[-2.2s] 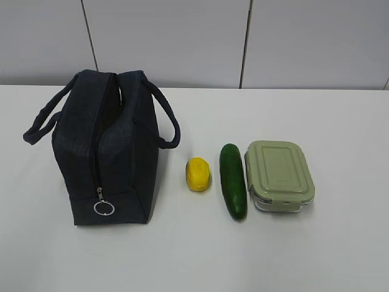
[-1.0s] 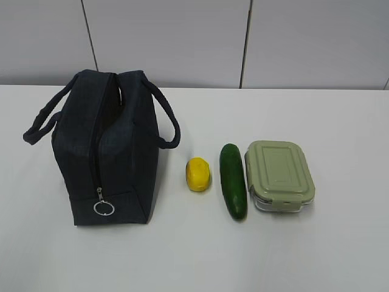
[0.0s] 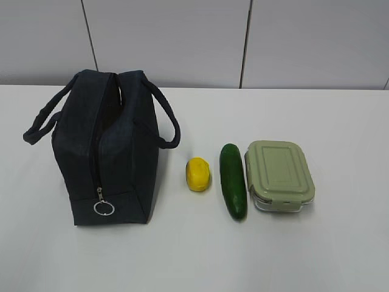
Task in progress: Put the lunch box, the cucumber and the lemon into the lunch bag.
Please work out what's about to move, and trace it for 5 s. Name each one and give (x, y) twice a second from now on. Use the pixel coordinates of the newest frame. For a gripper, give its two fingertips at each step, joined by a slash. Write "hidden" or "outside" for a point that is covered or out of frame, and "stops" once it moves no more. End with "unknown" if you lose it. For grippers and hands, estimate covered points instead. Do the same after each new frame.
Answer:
robot's right gripper: outside (374, 181)/outside (314, 148)/(331, 160) (329, 138)/(339, 150) (325, 147)/(335, 158) (324, 142)/(338, 157) (315, 163)/(329, 178) (300, 162)/(312, 175) (294, 161)/(307, 176) (294, 164)/(306, 178) (286, 166)/(297, 178)

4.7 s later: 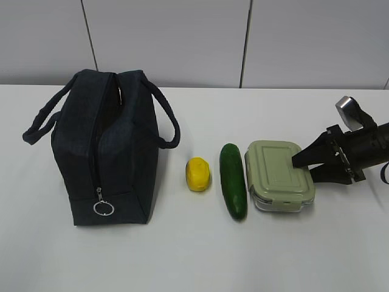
green-lidded lunch box: (280, 176) (277, 176) (274, 177) stops
robot's right gripper: (294, 164)/(305, 177) (285, 166)/(296, 179) (284, 169)/(295, 181) (283, 169)/(294, 181) (283, 169)/(294, 181) (283, 169)/(294, 181) (284, 169)/(294, 181) (283, 169)/(293, 180) stops

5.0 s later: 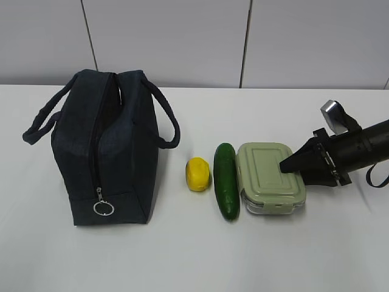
green-lidded lunch box: (271, 178) (271, 178) (273, 177) (274, 177) (275, 176) (276, 176) (276, 176) (277, 173) (281, 165) (286, 147) (285, 127)
robot's right gripper: (283, 170)/(291, 181) (283, 170)/(291, 181) (284, 169)/(293, 180) (285, 169)/(294, 180) (285, 168)/(294, 179) (287, 167)/(297, 177) (287, 167)/(296, 177) (287, 167)/(296, 177) (291, 158)/(301, 168) (296, 139)/(307, 150) (305, 113)/(315, 125)

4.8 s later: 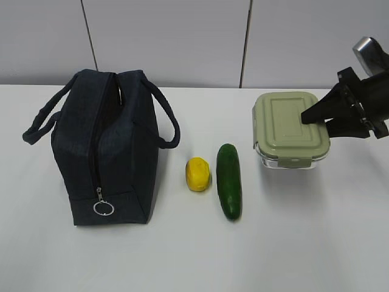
dark blue lunch bag: (106, 148) (106, 148) (106, 148) (106, 148) (106, 148) (105, 148) (104, 148) (105, 148) (108, 148) (113, 146) (112, 140)
green-lidded lunch box: (291, 130) (274, 121) (258, 113) (247, 82) (210, 58) (181, 64) (152, 70) (131, 67) (130, 71) (134, 80) (146, 93)
robot's left gripper: outside outside outside outside outside/(1, 108) (37, 94)/(64, 87) (65, 114)/(85, 108) (82, 114)/(82, 114) (87, 112)/(87, 112) (96, 105)/(97, 105) (103, 100)/(103, 100)
robot's right gripper: (302, 121)/(312, 132) (300, 110)/(311, 122) (271, 103)/(282, 116) (263, 72)/(271, 88) (229, 47)/(237, 66) (209, 38)/(218, 59) (177, 52)/(186, 73) (153, 57)/(161, 77) (152, 69)/(161, 87) (154, 67)/(162, 85) (165, 101)/(177, 112)

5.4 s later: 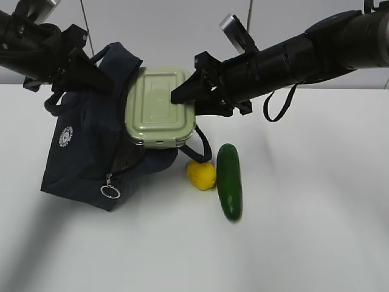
dark blue lunch bag: (109, 134) (135, 130) (137, 133) (133, 142) (132, 143) (131, 143) (131, 142) (131, 142) (128, 141) (123, 140) (117, 141)
green-lidded lunch box: (160, 108) (155, 106) (153, 115) (146, 130) (141, 134) (140, 137) (139, 142) (137, 147) (135, 151) (130, 152) (125, 153)
green cucumber: (229, 181) (229, 181) (230, 181) (237, 182) stops
yellow lemon: (201, 174) (200, 174) (201, 174) (199, 173) (192, 172) (194, 173) (194, 173) (195, 173) (193, 172) stops
robot's left gripper: (113, 90)/(113, 89) (130, 77)/(131, 77) (140, 83)/(140, 83) (145, 95)/(145, 95) (146, 97)/(146, 96) (146, 95)/(146, 95) (146, 94)/(146, 94) (146, 94)/(146, 94) (141, 92)/(141, 92) (117, 100)/(118, 100) (102, 108)/(102, 108)
robot's right gripper: (172, 99)/(185, 109) (164, 96)/(177, 108) (165, 108)/(177, 118) (154, 127)/(165, 138) (153, 127)/(164, 138) (152, 129)/(164, 140) (152, 130)/(165, 141) (148, 128)/(162, 141) (156, 115)/(167, 130) (168, 109)/(182, 119) (199, 112)/(218, 114)

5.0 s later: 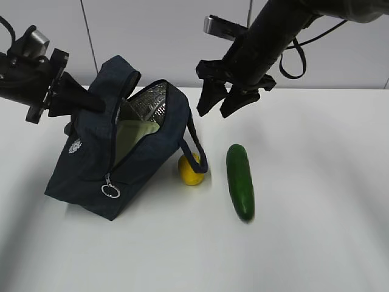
dark blue lunch bag: (117, 141) (105, 142) (102, 142) stops
green-lidded lunch box: (125, 153) (107, 155) (103, 156) (102, 156) (100, 156) (100, 156) hidden hidden hidden hidden hidden
green cucumber: (240, 182) (240, 182) (241, 182) (243, 182) (244, 182) (243, 179) (224, 146) (151, 80) (128, 81) (120, 98) (119, 108)
robot's left gripper: (102, 108)/(102, 108) (79, 115)/(79, 114) (75, 110)/(76, 109) (74, 109)/(75, 108) (74, 109)/(75, 108) (74, 109)/(75, 108) (73, 112)/(74, 110) stops
robot's right gripper: (199, 112)/(218, 114) (208, 137)/(230, 136) (223, 153)/(245, 151) (227, 168)/(249, 165) (229, 186)/(251, 183) (230, 186)/(249, 184) (209, 146)/(228, 148) (135, 81)/(153, 93) (106, 69)/(121, 85) (109, 91)/(123, 106) (106, 91)/(128, 112)

